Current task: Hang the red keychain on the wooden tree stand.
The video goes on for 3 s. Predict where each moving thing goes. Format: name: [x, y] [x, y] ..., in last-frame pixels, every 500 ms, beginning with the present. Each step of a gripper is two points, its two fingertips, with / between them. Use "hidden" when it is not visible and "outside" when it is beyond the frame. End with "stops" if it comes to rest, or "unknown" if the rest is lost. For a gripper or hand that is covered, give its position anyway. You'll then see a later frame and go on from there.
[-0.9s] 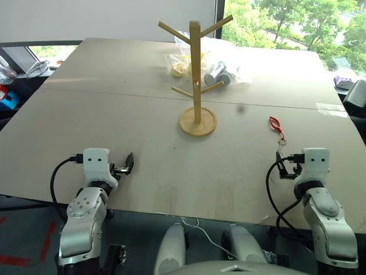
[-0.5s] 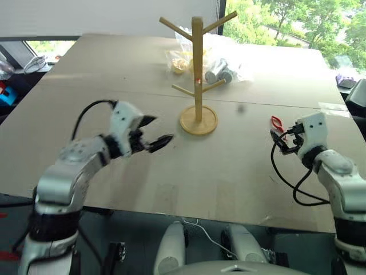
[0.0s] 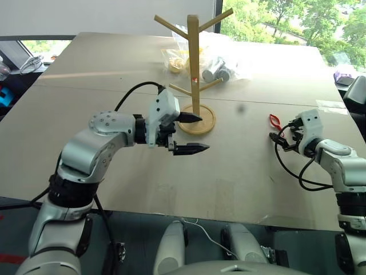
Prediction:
red keychain with key: [278, 132] [278, 132] [274, 131] [220, 113] [209, 99] [202, 92] [195, 95]
left gripper: [209, 147]/[202, 119] [210, 140]/[202, 113] [205, 135]/[193, 111] [181, 117]/[164, 103] [173, 109]/[153, 96] [174, 107]/[154, 93] [170, 111]/[150, 96]
right gripper: [270, 134]/[290, 124] [272, 131]/[281, 129] [273, 133]/[276, 130] [225, 115]/[228, 111] [211, 98]/[213, 93] [207, 94]/[209, 89] [209, 117]/[221, 93]

